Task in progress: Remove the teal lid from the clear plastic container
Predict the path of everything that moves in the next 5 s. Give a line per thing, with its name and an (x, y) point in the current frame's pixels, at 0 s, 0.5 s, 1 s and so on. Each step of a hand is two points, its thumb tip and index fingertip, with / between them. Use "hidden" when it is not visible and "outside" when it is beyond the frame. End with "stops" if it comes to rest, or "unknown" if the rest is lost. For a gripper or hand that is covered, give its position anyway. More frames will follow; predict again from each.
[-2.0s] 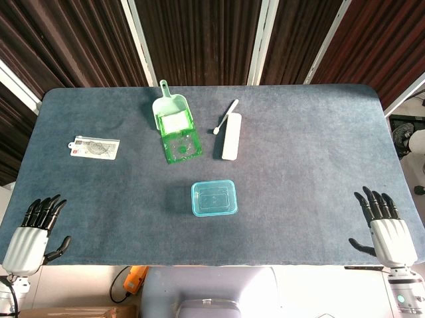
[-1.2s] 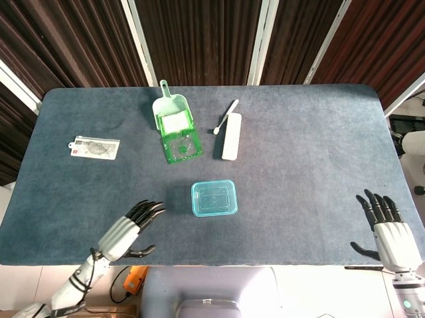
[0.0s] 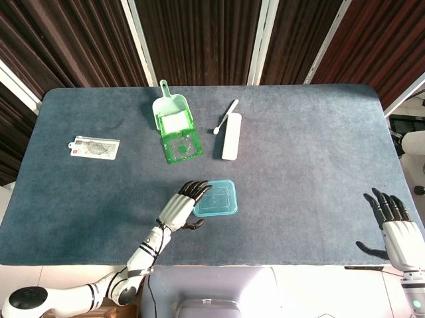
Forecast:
teal plastic lid: (214, 198) (214, 198) (216, 199) (224, 211) (229, 218) (229, 220) (226, 222) (223, 221) stops
clear plastic container: (214, 199) (214, 199) (216, 199) (224, 212) (229, 218) (229, 220) (226, 222) (223, 221) stops
left robot hand: (203, 221)/(212, 187) (206, 218)/(215, 183) (207, 218)/(215, 183) (214, 231)/(223, 194) (219, 237)/(229, 200) (218, 239)/(228, 202) (215, 240)/(225, 204) (213, 240)/(223, 204) stops
right robot hand: (357, 243)/(365, 195) (361, 243)/(371, 194) (360, 243)/(368, 194) (341, 242)/(342, 196) (297, 240)/(285, 204) (269, 239)/(256, 214) (250, 245)/(240, 224) (241, 244)/(234, 227) (240, 242)/(234, 228) stops

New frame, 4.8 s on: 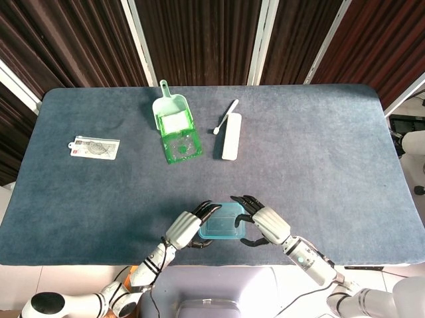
teal plastic lid: (222, 221) (222, 221) (221, 220) (221, 219) (222, 219) (221, 220) (221, 220) (223, 217) (229, 209) (250, 200) (273, 195)
clear plastic container: (222, 221) (222, 221) (221, 221) (221, 220) (222, 220) (221, 220) (221, 222) (221, 224) (221, 228) stops
left robot hand: (212, 240)/(221, 206) (212, 240)/(222, 207) (211, 240)/(221, 208) (211, 240)/(221, 210) (211, 243)/(222, 212) (210, 244)/(222, 214) (210, 246)/(221, 215) (209, 244)/(220, 213) (205, 238)/(214, 206) (189, 237)/(196, 204) (158, 229)/(162, 195)
right robot hand: (241, 240)/(236, 226) (241, 239)/(236, 225) (240, 238)/(236, 223) (240, 235)/(235, 221) (240, 233)/(236, 218) (239, 232)/(235, 220) (237, 232)/(233, 224) (236, 229)/(233, 221) (238, 220)/(235, 212) (256, 201)/(254, 195) (276, 198)/(273, 193)

